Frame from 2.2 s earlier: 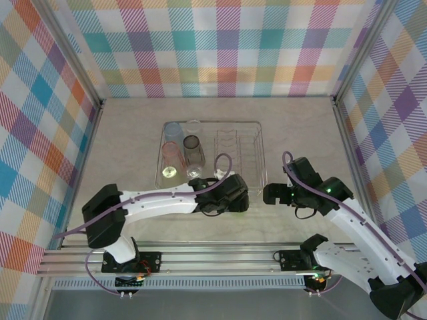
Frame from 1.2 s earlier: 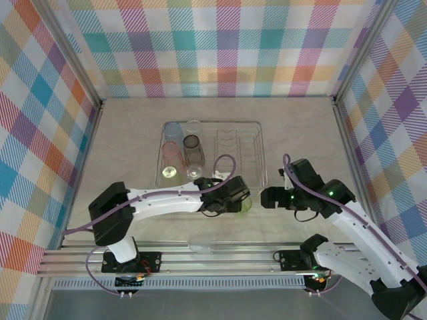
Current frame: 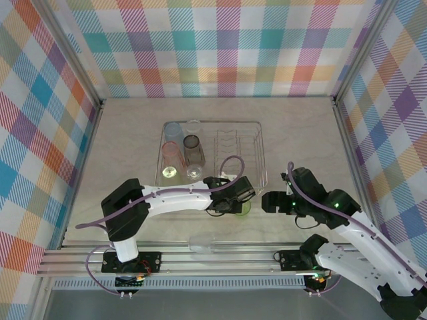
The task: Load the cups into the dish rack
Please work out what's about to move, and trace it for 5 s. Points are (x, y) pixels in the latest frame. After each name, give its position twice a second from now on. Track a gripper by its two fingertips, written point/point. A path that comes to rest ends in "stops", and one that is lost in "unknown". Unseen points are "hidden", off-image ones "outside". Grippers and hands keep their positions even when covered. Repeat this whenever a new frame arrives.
green translucent cup: (242, 206) (244, 194) (234, 169) (232, 164) (232, 164) (233, 164) (232, 164) (235, 161) (244, 149) (256, 139) (251, 139)
robot's left gripper: (228, 205)/(233, 205) (233, 199)/(234, 199) (222, 165)/(222, 165) (226, 165)/(226, 164) (227, 165)/(227, 165) (228, 165)/(228, 165) (228, 165)/(228, 164) (214, 170)/(219, 158) (176, 181)/(192, 166) (164, 181)/(186, 171) (161, 181)/(185, 173)
robot's right gripper: (265, 202)/(286, 202) (270, 195)/(292, 194) (249, 189)/(262, 175) (244, 168)/(254, 157) (240, 165)/(241, 156) (238, 168)/(237, 162) (238, 167)/(237, 162) (236, 165)/(238, 161) (244, 150)/(254, 149) (253, 138)/(267, 137) (246, 136)/(259, 132)

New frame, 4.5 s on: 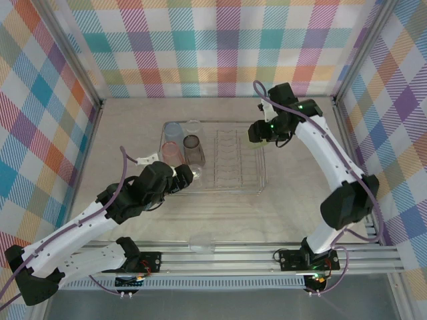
green translucent cup: (256, 139) (251, 139) (250, 138) (250, 138) (250, 139) (251, 140) (252, 142) (252, 147) (252, 153) stops
robot's left gripper: (164, 181)/(186, 171) (161, 181)/(185, 173) (156, 184)/(180, 176) (157, 185)/(181, 177) (156, 191)/(180, 183) (153, 196)/(176, 188) (154, 198)/(176, 191) (155, 198)/(177, 191) (155, 200)/(177, 193) (155, 201)/(178, 194) (175, 217)/(196, 218)
robot's right gripper: (253, 138)/(267, 137) (246, 136)/(259, 132) (244, 139)/(256, 133) (245, 140)/(256, 133) (242, 140)/(256, 129) (241, 141)/(256, 128) (244, 146)/(254, 136) (244, 149)/(253, 139) (244, 156)/(256, 144) (242, 150)/(257, 136) (257, 153)/(278, 146)

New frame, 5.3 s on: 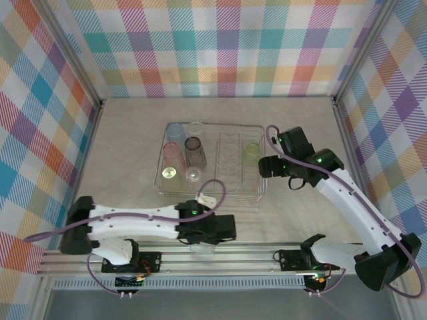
clear frosted cup: (202, 244) (202, 244) (201, 244) (199, 244) (198, 222) (205, 172) (222, 143) (231, 141) (231, 141) (230, 141) (235, 150)
robot's left gripper: (190, 225)/(212, 230) (194, 229)/(211, 236) (198, 234)/(211, 240) (197, 235)/(204, 239) (198, 229)/(199, 229) (186, 161)/(186, 161) (220, 148)/(220, 148) (223, 144)/(223, 144) (223, 144)/(223, 143) (222, 145)/(222, 144) (200, 163)/(203, 144)
robot's right gripper: (264, 167)/(285, 163) (275, 169)/(297, 168) (278, 170)/(300, 169) (278, 170)/(300, 169) (277, 170)/(299, 167) (263, 151)/(281, 148) (249, 139)/(253, 137) (238, 143)/(239, 141) (233, 145)/(232, 143) (232, 146)/(232, 144) (235, 143)/(241, 142)

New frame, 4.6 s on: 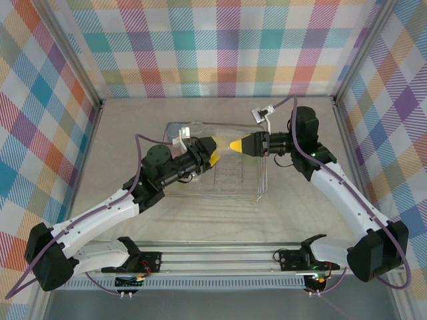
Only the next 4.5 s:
clear frosted cup: (230, 141) (237, 152) (244, 162) (249, 169) (250, 171) stops
robot's left gripper: (222, 148)/(222, 142) (191, 167)/(196, 148) (162, 182)/(178, 164) (149, 185)/(166, 169) (146, 186)/(164, 170) (143, 188)/(162, 173) (125, 171)/(153, 163) (97, 172)/(116, 155) (116, 168)/(137, 159) (134, 161)/(153, 158)
robot's right gripper: (232, 146)/(232, 145) (239, 143)/(247, 142) (251, 159)/(263, 156) (249, 169)/(260, 163) (249, 170)/(259, 162) (245, 176)/(260, 162) (252, 158)/(274, 145) (294, 156)/(319, 158) (289, 155)/(311, 159) (284, 156)/(305, 157)

